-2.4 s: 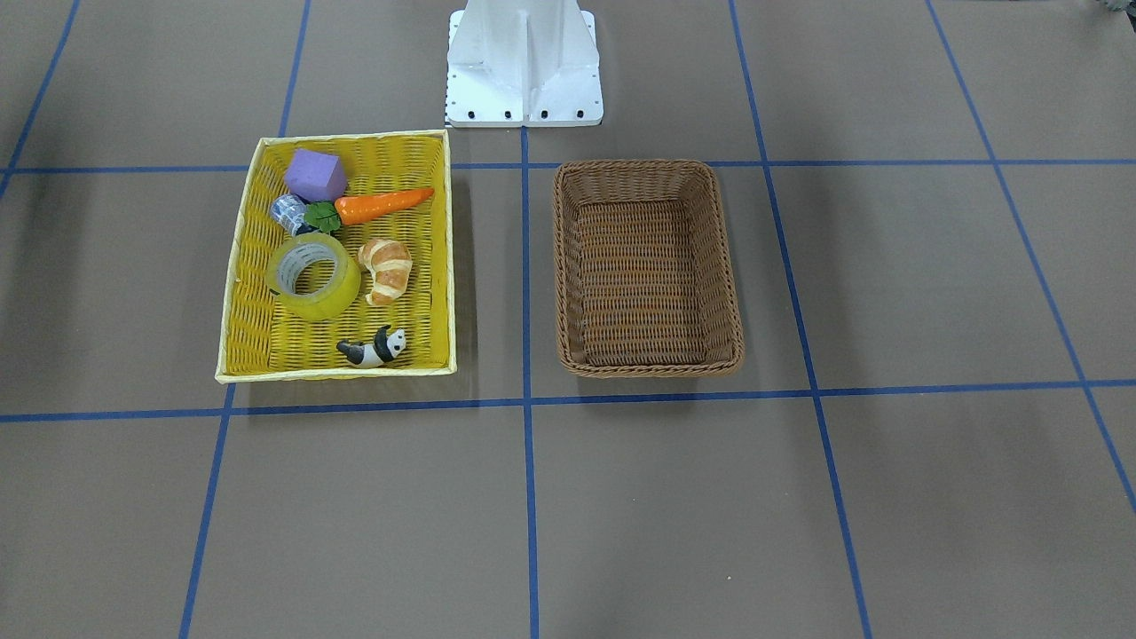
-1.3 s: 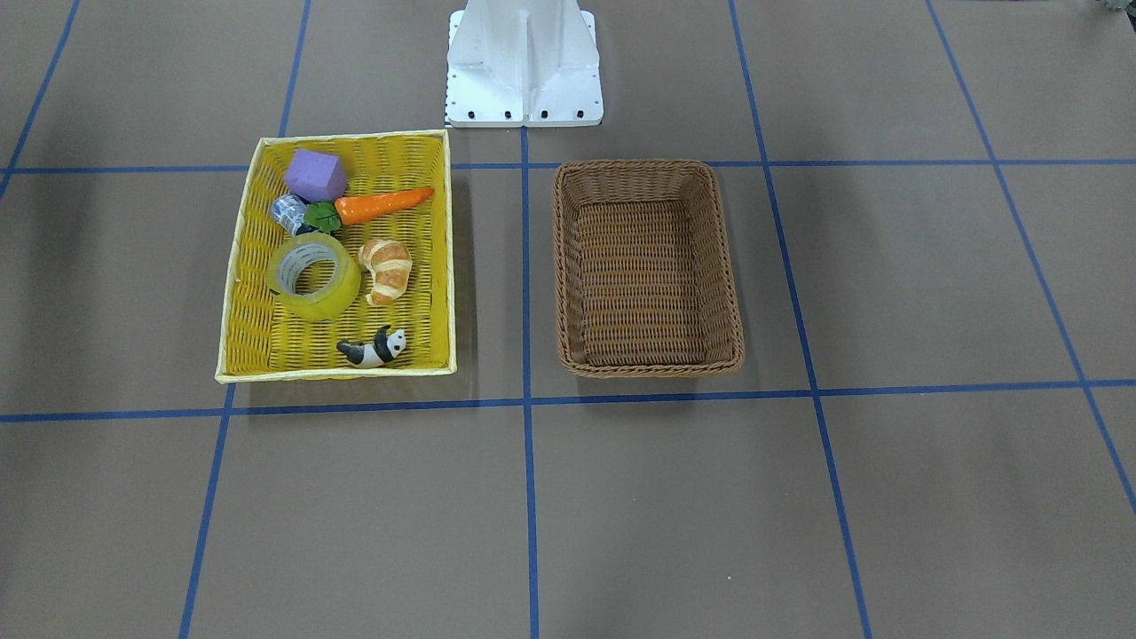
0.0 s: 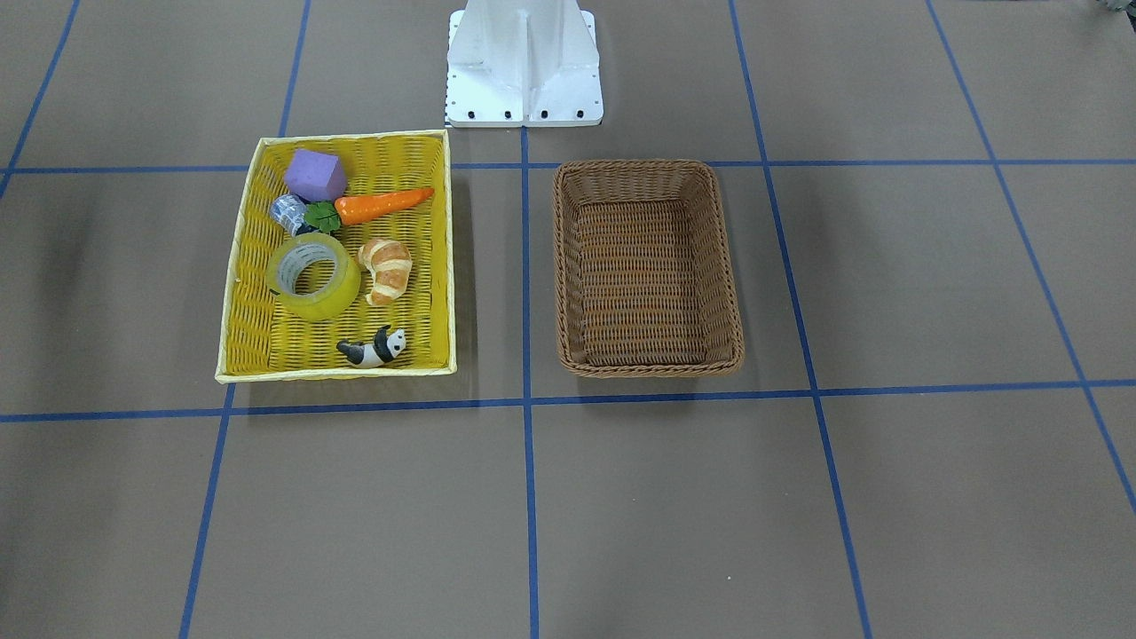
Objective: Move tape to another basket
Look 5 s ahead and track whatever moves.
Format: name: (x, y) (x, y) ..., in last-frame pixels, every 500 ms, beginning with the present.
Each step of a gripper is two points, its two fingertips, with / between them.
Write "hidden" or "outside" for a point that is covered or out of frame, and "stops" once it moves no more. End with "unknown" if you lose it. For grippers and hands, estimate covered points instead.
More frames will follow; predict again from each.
yellow tape roll: (314, 277) (314, 277) (314, 277) (315, 277) (315, 277) (316, 277) (284, 294) (236, 321) (291, 317) (395, 298) (471, 274)
robot's left gripper: outside outside outside outside outside outside outside outside (1015, 305)/(946, 256) (779, 269)/(722, 207) (681, 248)/(627, 185)
robot's right gripper: outside (100, 313)/(13, 355) (257, 308)/(187, 346) (313, 286)/(262, 318) (310, 283)/(265, 314) (304, 291)/(280, 308) (258, 311)/(244, 321) (182, 343)/(164, 352) (251, 347)/(233, 355) (381, 317)/(365, 327) (497, 278)/(481, 288)

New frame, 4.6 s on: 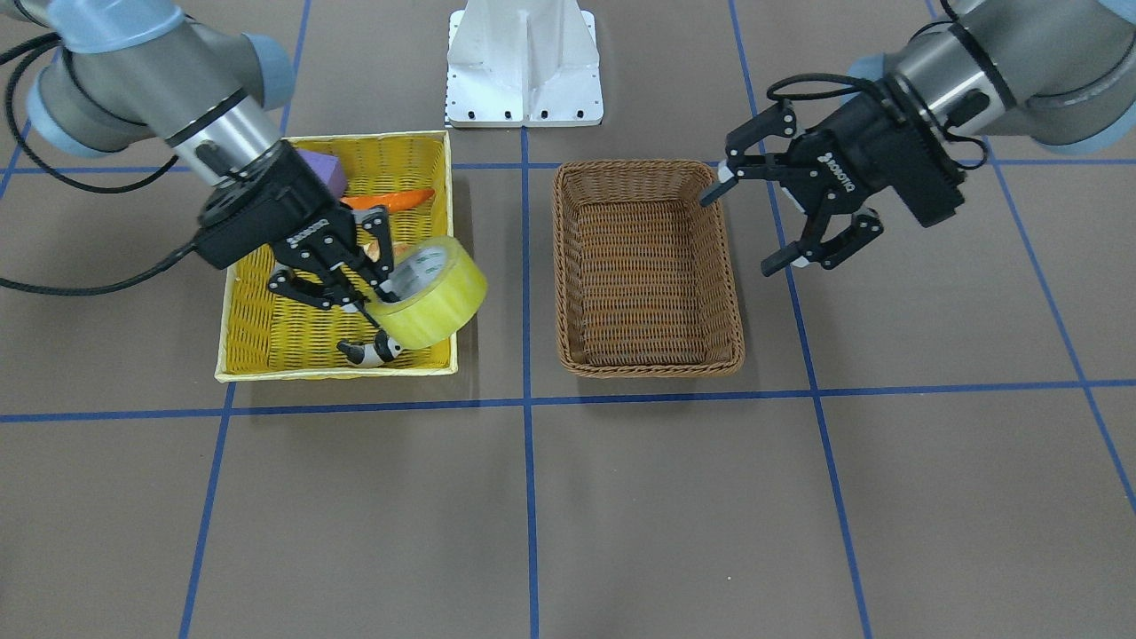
yellow tape roll: (426, 293) (490, 266) (552, 239) (570, 223) (587, 215) (602, 221) (617, 228) (620, 235) (621, 242) (626, 249) (644, 259)
robot's left gripper: (741, 262)/(685, 198) (665, 249)/(610, 187) (644, 249)/(590, 189) (626, 240)/(576, 182) (614, 233)/(583, 199) (633, 240)/(604, 211) (652, 242)/(628, 223) (647, 245)/(625, 228) (648, 251)/(626, 236) (645, 255)/(622, 241) (653, 259)/(621, 236)
robot's right gripper: (424, 306)/(408, 316) (514, 269)/(499, 279) (540, 251)/(525, 261) (553, 235)/(538, 246) (551, 210)/(498, 249) (396, 294)/(320, 323) (149, 369)/(49, 394) outside outside outside outside

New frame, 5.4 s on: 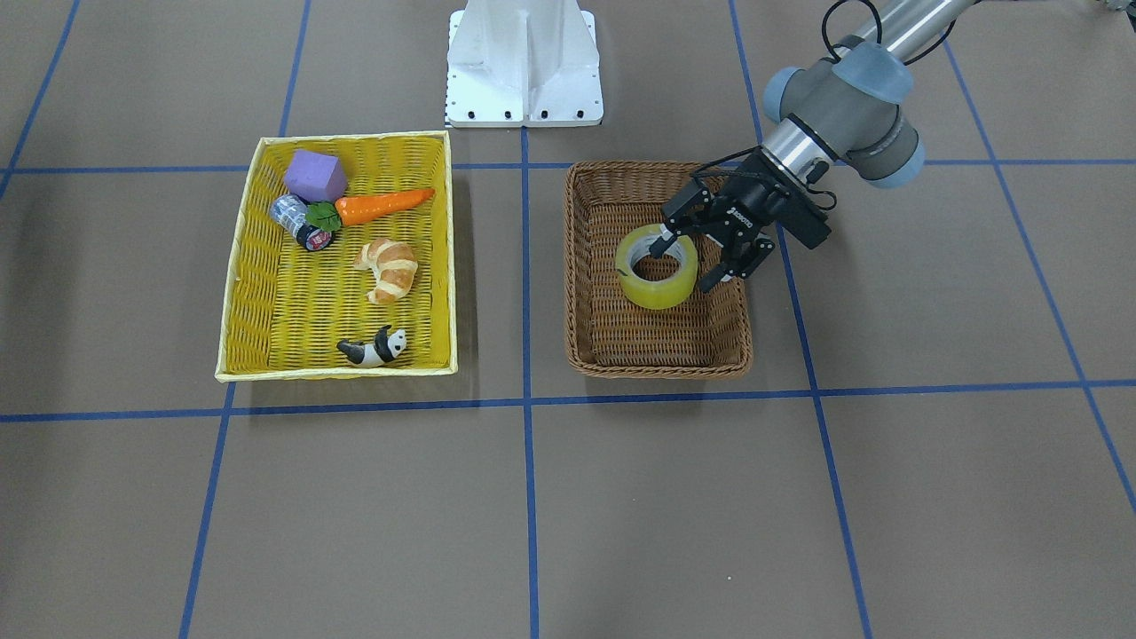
robot's left gripper: (698, 285)/(653, 253) (794, 326)/(741, 293) (1057, 359)/(982, 329) outside outside outside outside outside outside stops

